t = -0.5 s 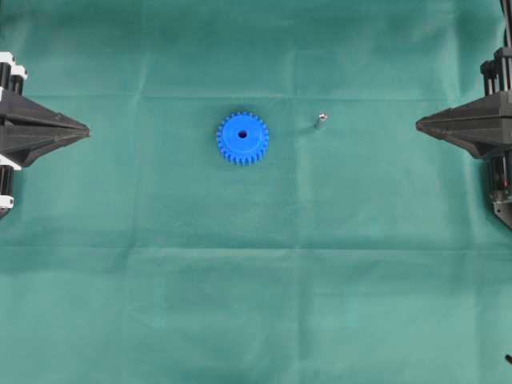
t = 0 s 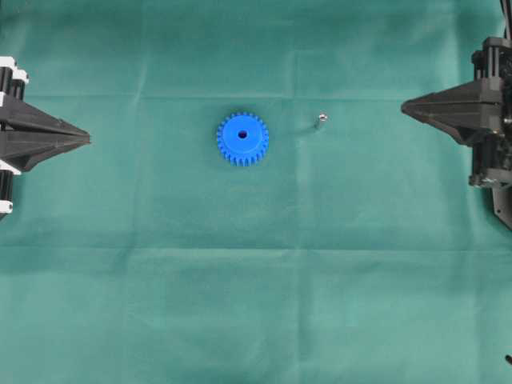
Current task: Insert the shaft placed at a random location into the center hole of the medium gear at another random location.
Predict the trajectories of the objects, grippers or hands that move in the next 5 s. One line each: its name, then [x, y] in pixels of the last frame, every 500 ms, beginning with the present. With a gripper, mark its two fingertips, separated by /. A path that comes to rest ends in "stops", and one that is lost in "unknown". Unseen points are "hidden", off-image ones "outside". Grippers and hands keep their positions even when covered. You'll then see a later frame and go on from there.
small metal shaft: [321, 122] [321, 122] [321, 122] [321, 122] [320, 121] [319, 120] [316, 114] [315, 111] [295, 117] [261, 122] [244, 122]
right gripper: [402, 105]/[402, 110] [370, 101]/[365, 119] [338, 97]/[328, 128] [324, 98]/[312, 132] [319, 108]/[314, 124] [317, 110]/[314, 120] [315, 104]/[312, 114] [313, 100]/[310, 111] [293, 106]/[290, 117] [260, 111]/[256, 121] [241, 112]/[238, 122]

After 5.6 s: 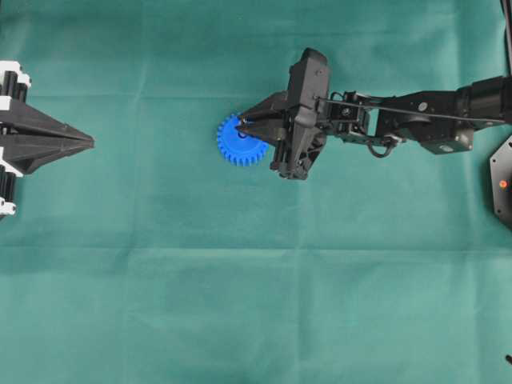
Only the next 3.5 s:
right gripper: [238, 118]/[235, 128] [238, 121]/[235, 132] [239, 124]/[236, 135] [240, 124]/[236, 136] [242, 121]/[236, 138] [239, 104]/[230, 142] [257, 104]/[248, 142] [271, 103]/[262, 142]

